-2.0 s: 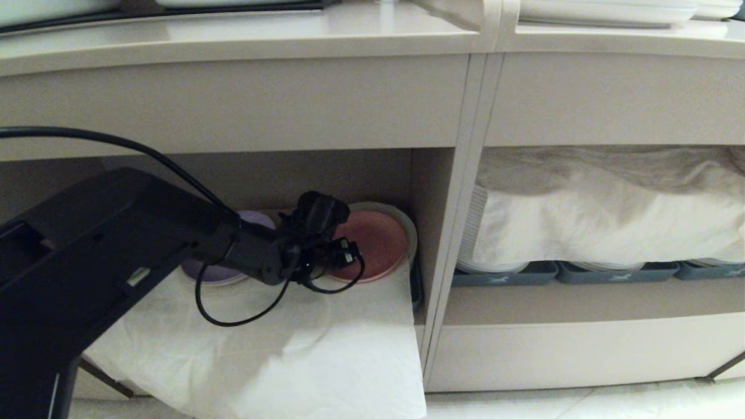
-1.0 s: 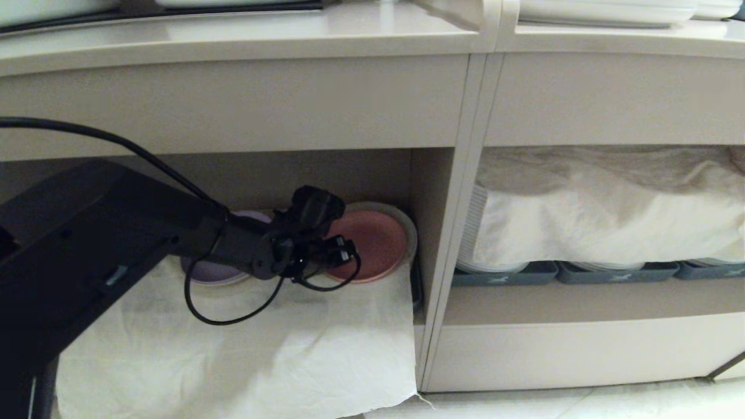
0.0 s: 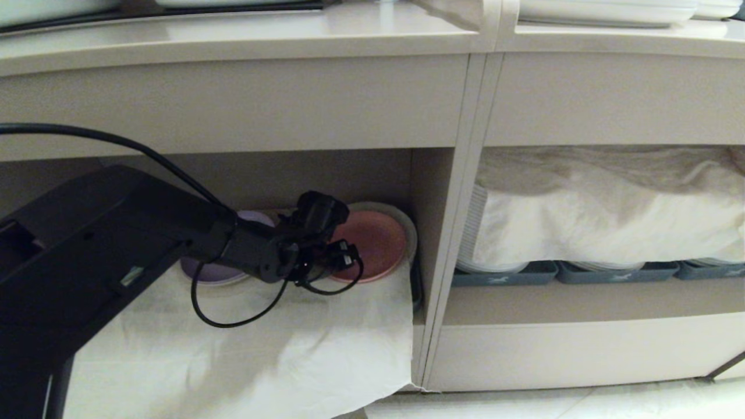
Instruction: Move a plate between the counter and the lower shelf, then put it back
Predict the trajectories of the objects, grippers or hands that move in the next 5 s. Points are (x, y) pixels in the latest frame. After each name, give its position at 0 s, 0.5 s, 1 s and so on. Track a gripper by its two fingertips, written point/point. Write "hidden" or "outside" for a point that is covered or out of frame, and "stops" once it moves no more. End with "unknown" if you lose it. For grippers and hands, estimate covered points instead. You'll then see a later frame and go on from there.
pink plate: (364, 246) (366, 244) (377, 246) (377, 247) (372, 253) (368, 261) (365, 270) (360, 276) (350, 290) (338, 307) (314, 334)
robot's left gripper: (312, 273)/(357, 255) (321, 270)/(349, 258) (335, 262)/(337, 261) (334, 261)/(336, 260) (328, 268)/(330, 267) (319, 279)/(322, 279) (315, 277)/(318, 276) (307, 284)/(310, 283) (300, 290)/(302, 289) (281, 314)/(283, 312) (253, 335)/(256, 334)

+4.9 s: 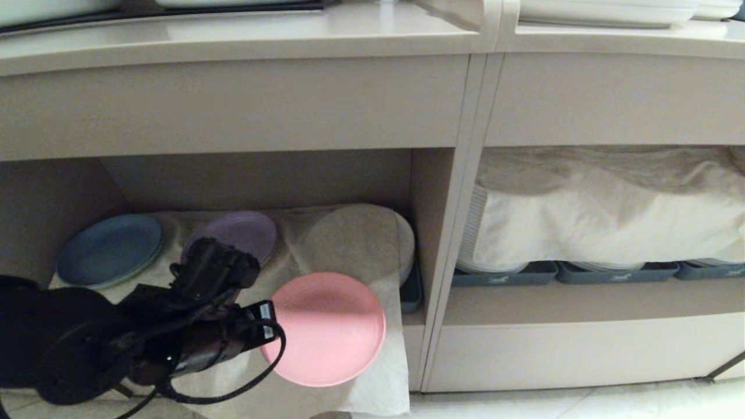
pink plate: (321, 329) (295, 347) (278, 356) (264, 364) (253, 369) (239, 372) (229, 373) (217, 377) (205, 386) (198, 390) (198, 390)
robot's left gripper: (262, 329)/(265, 328) (229, 349)/(233, 348) (208, 365)/(212, 363) (189, 377)/(193, 375) (179, 390)/(182, 388) (163, 398)/(167, 396) (154, 400)/(158, 397) (139, 406)/(143, 403) (128, 415)/(132, 412) outside/(123, 417) outside/(122, 418)

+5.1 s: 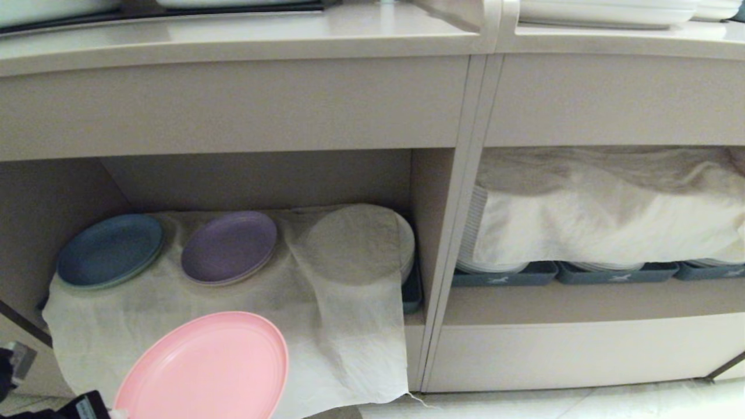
pink plate: (198, 390) (194, 394) (191, 398) stops
robot's left gripper: outside/(122, 417) outside outside outside stops

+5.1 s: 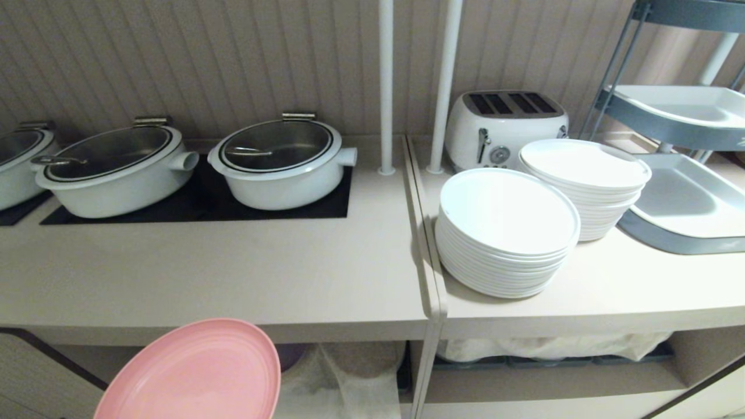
pink plate: (185, 399) (185, 400) (185, 399) (186, 396) (189, 385) (193, 375) (206, 348) (234, 302) (252, 283) (267, 272) (281, 262)
robot's left gripper: outside outside outside outside outside (106, 417)/(109, 414) (125, 373)/(129, 370) (165, 323)/(169, 320) (202, 277)/(205, 275) (224, 278)/(226, 276) (234, 276)/(237, 274)

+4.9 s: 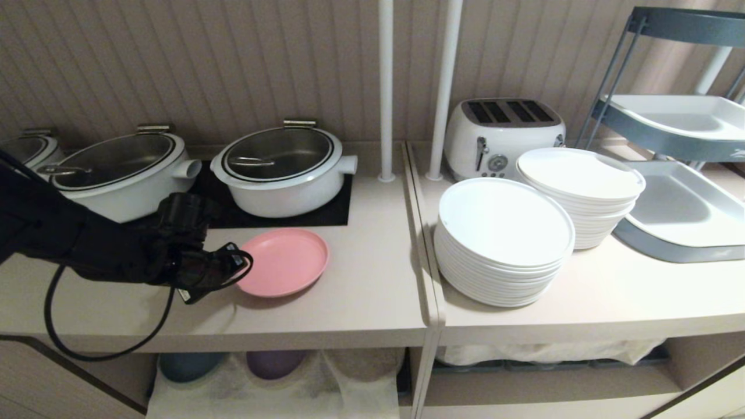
robot's left gripper: (233, 278)/(236, 276) (239, 270)/(241, 268) (235, 276)/(249, 266) (223, 282)/(256, 258) (204, 295)/(247, 264) (181, 301)/(224, 270) (178, 303)/(180, 302) (147, 330)/(149, 329) (128, 341)/(130, 340) (117, 367)/(119, 366) (105, 391)/(107, 390)

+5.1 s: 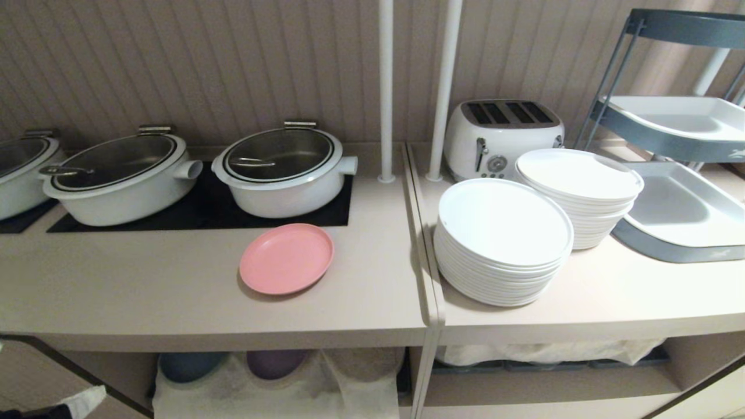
robot's left gripper: (98, 395)/(100, 394) outside outside outside outside outside outside outside outside stops

